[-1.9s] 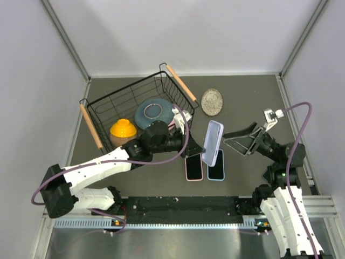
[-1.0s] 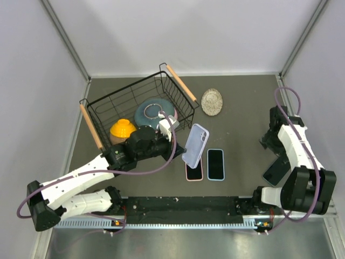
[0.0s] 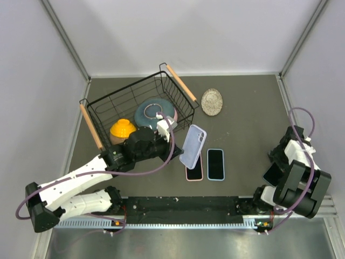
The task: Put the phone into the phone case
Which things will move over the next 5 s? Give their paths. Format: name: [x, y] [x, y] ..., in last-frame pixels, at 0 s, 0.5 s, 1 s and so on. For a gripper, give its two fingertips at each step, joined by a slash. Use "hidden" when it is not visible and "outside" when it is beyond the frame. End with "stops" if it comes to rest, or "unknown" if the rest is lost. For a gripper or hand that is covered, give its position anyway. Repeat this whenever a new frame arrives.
lavender phone case: [193, 147] [191, 145] [190, 146] [189, 148] [201, 145] [209, 138] [214, 131] [225, 129] [232, 135] [233, 141] [233, 141]
black phone: [276, 172] [275, 170] [272, 165] [258, 150] [252, 145] [252, 144] [252, 145] [257, 148] [263, 150] [263, 149] [252, 143]
robot's left gripper: [183, 151]/[183, 151] [182, 150]/[182, 150] [181, 150]/[181, 150] [177, 152]/[177, 152] [192, 152]/[192, 152] [200, 141]/[200, 141] [199, 140]/[199, 140] [213, 135]/[213, 135] [224, 140]/[224, 140] [223, 144]/[230, 146] [218, 130]/[229, 133]
robot's right gripper: [273, 162]/[285, 178] [274, 158]/[285, 173] [268, 155]/[281, 167] [252, 141]/[265, 150] [244, 135]/[259, 143] [245, 139]/[261, 144] [248, 140]/[261, 143] [253, 143]/[266, 147] [260, 143]/[273, 149] [260, 142]/[272, 148] [248, 136]/[260, 141]

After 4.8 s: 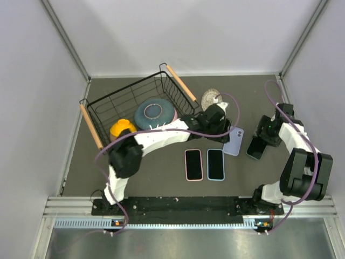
black phone: [258, 145] [240, 137] [235, 138] [235, 140] [235, 142] [234, 144] stops
robot's left gripper: [218, 137]/[229, 140] [203, 132]/[219, 137] [196, 133]/[212, 138] [196, 134]/[211, 139] [196, 134]/[211, 139] [195, 136]/[210, 141] [195, 137]/[210, 141] [194, 137]/[210, 141] [195, 138]/[210, 142] [197, 137]/[211, 141] [208, 138]/[220, 142]
robot's right gripper: [254, 137]/[266, 143] [234, 127]/[245, 132] [230, 130]/[241, 134] [231, 132]/[242, 136] [230, 134]/[242, 138] [229, 136]/[241, 140] [229, 140]/[241, 143] [228, 139]/[243, 143] [229, 138]/[244, 141] [229, 140]/[242, 144] [228, 137]/[242, 142]

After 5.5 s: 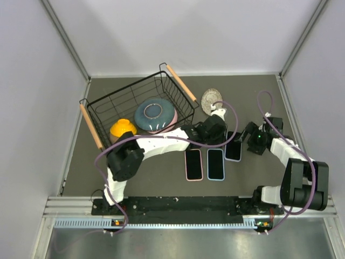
lavender phone case: [233, 147] [233, 147] [234, 146] [233, 144] [233, 143] [231, 144] [232, 144] [233, 144] [228, 135] [213, 136] [209, 138]
black phone: [233, 146] [233, 146] [234, 146] [233, 144] [233, 143] [231, 143] [232, 143] [233, 144] [228, 135] [213, 136] [209, 138]
robot's left gripper: [220, 141]/[225, 142] [224, 143]/[224, 143] [223, 145]/[223, 145] [224, 145]/[224, 145] [223, 145]/[223, 145] [223, 144]/[223, 144] [223, 144]/[223, 144] [224, 146]/[224, 146] [213, 120]/[222, 121] [186, 125]/[196, 126] [193, 127]/[197, 129]
robot's right gripper: [236, 140]/[248, 149] [237, 140]/[247, 149] [235, 139]/[244, 148] [233, 134]/[241, 143] [234, 132]/[240, 140] [233, 136]/[239, 143] [229, 137]/[233, 144] [230, 146]/[232, 149] [231, 138]/[232, 139] [213, 138]/[213, 138] [209, 142]/[209, 142]

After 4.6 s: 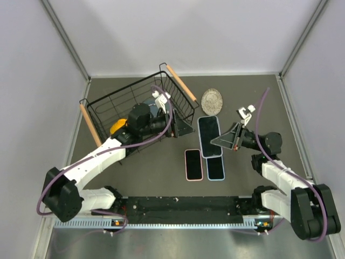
lavender phone case: [210, 137] [209, 139] [208, 141] [208, 142] [209, 141] [209, 144] [207, 150] [206, 151] [205, 153] [203, 153] [187, 154]
black phone: [210, 137] [209, 139] [208, 141] [208, 142] [209, 141] [209, 144] [207, 150] [206, 151] [205, 153] [203, 153] [187, 154]
robot's left gripper: [188, 129]/[195, 130] [194, 127]/[198, 129] [200, 128]/[200, 128] [199, 130]/[200, 130] [202, 140]/[205, 141] [205, 145]/[205, 145] [203, 153]/[203, 154] [202, 154]/[202, 154] [199, 154]/[201, 155] [201, 153]/[201, 153] [183, 152]/[183, 152]
robot's right gripper: [211, 140]/[210, 140] [209, 143]/[208, 143] [208, 145]/[208, 145] [208, 146]/[208, 146] [210, 144]/[209, 143] [211, 142]/[210, 140] [210, 136]/[210, 135] [210, 138]/[210, 137] [209, 138]/[209, 138] [210, 139]/[210, 139] [211, 136]/[215, 135]

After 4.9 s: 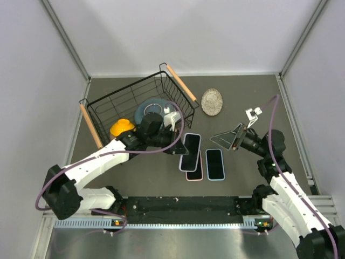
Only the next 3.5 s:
lavender phone case: [190, 152] [172, 160] [175, 160] [174, 164] [175, 169] [172, 171] stops
black phone: [190, 152] [172, 160] [175, 160] [174, 164] [175, 169] [172, 171] stops
robot's left gripper: [187, 152]/[187, 152] [169, 160]/[170, 160] [172, 160]/[173, 160] [172, 164]/[172, 164] [172, 171]/[174, 171] [165, 171]/[171, 170] [159, 160]/[167, 159] [144, 140]/[159, 144]
robot's right gripper: [210, 137]/[214, 136] [211, 138]/[218, 137] [211, 139]/[219, 139] [212, 138]/[220, 138] [213, 141]/[221, 141] [213, 142]/[221, 142] [215, 142]/[226, 143] [229, 143]/[242, 140]

